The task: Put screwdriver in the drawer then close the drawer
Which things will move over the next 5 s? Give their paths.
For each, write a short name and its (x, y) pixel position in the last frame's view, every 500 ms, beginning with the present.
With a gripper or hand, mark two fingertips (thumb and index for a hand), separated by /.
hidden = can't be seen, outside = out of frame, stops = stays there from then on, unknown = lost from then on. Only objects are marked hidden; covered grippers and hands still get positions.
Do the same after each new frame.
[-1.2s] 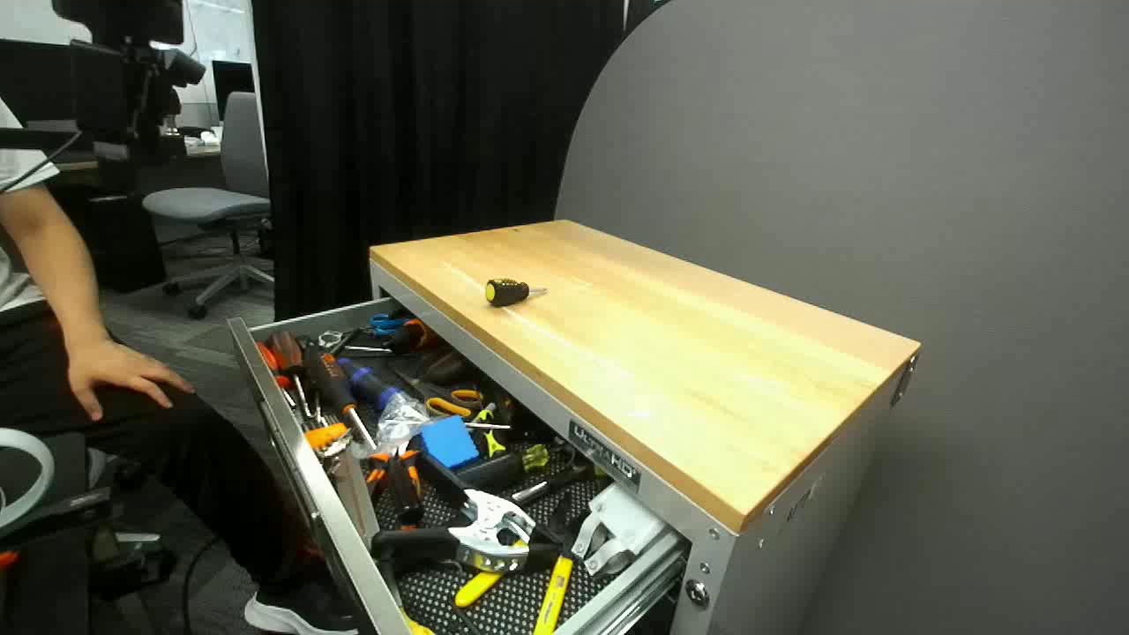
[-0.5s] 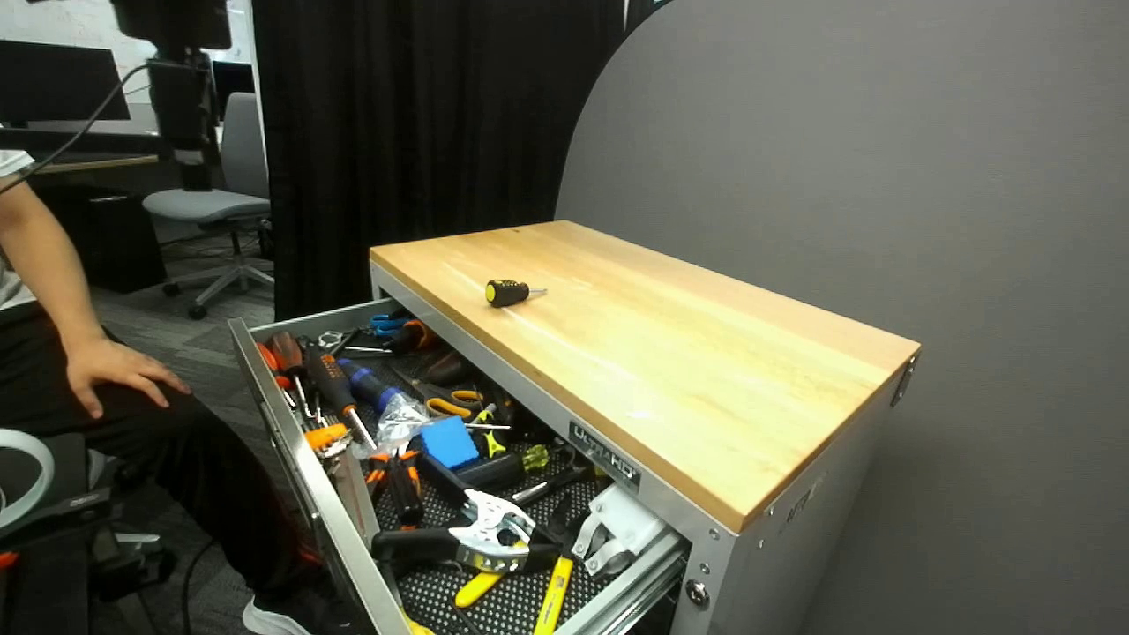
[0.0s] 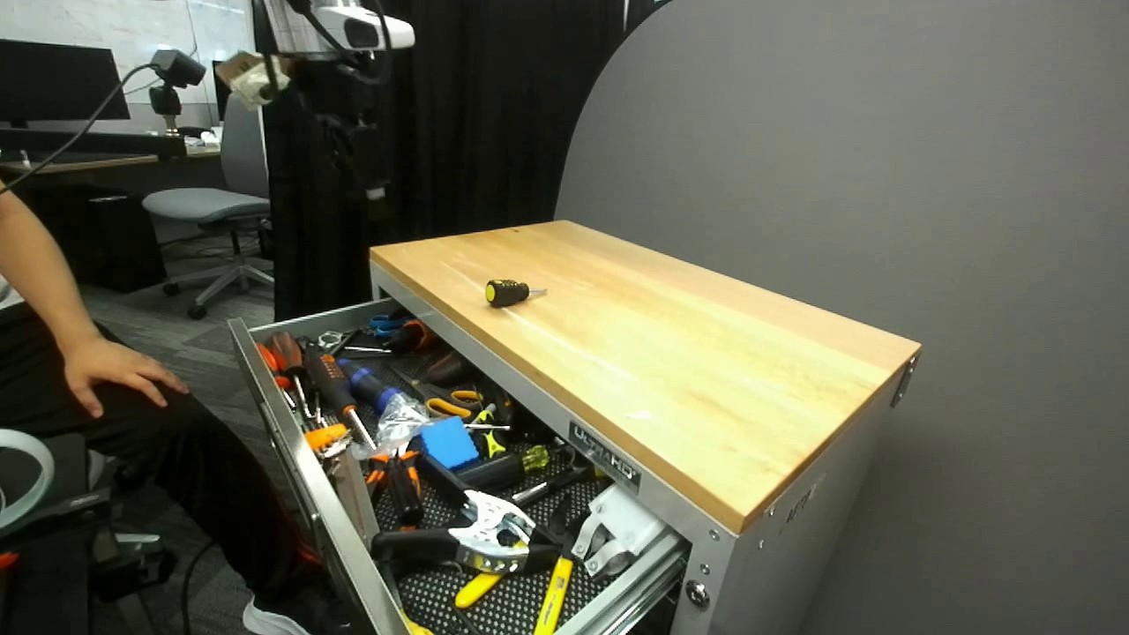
black and yellow stubby screwdriver: (512, 293) (512, 293) (512, 293) (512, 293) (505, 294) (482, 307) (450, 349) (419, 391) (400, 417) stops
human hand: (99, 416)/(164, 404) (94, 417)/(160, 408) (92, 419)/(159, 409) (92, 420)/(159, 409) (90, 420)/(157, 410) (88, 422)/(153, 411) (88, 422)/(153, 411) (88, 422)/(153, 411) (86, 422)/(151, 411) stops
gripper: (379, 216)/(355, 199) (490, 221)/(454, 218) (520, 265)/(485, 259) (533, 290)/(508, 285) (522, 296)/(511, 293) (488, 294)/(481, 290) (414, 351)/(413, 344) (412, 379)/(410, 369) (400, 399)/(402, 376) (307, 439)/(330, 406) (250, 481)/(286, 439)

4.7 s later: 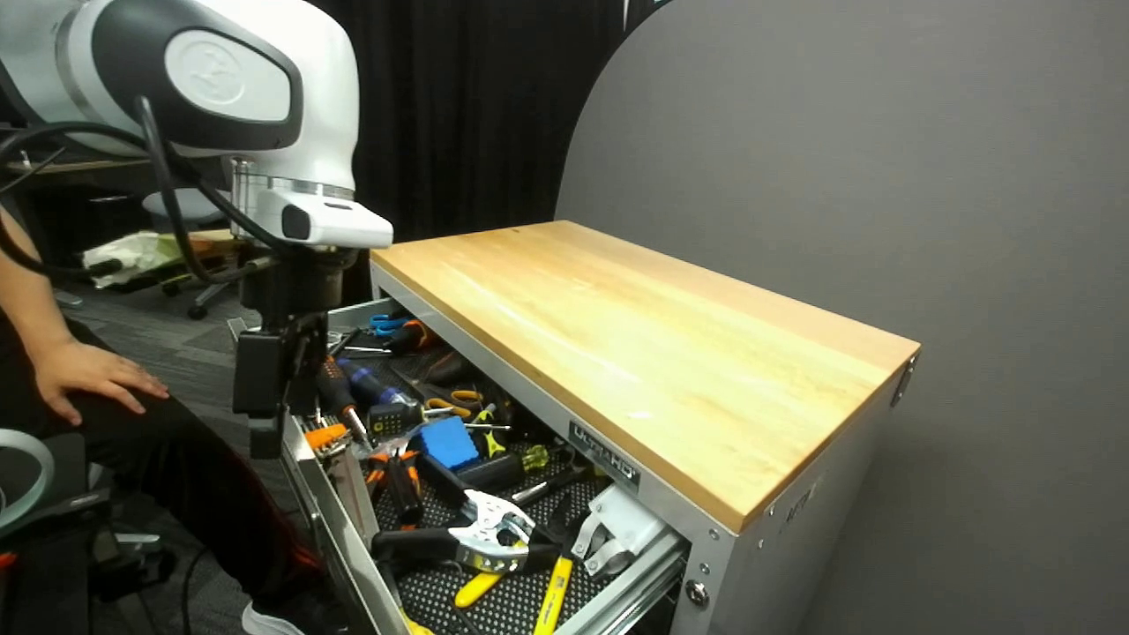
black and yellow stubby screwdriver: (399, 420) (399, 420) (401, 419) (419, 411) (453, 395) hidden hidden hidden hidden hidden hidden
metal tool drawer: (448, 469) (448, 469) (451, 468) (468, 465) (497, 459) (515, 452) (524, 444) stops
gripper: (273, 455)/(303, 416) (241, 506)/(270, 471) (283, 510)/(287, 505) (317, 508)/(320, 502) (371, 480)/(373, 474) (422, 437)/(423, 432) (454, 418)/(453, 414) (460, 403)/(458, 399) (443, 335)/(441, 329) (367, 264)/(359, 246) (368, 145)/(348, 137)

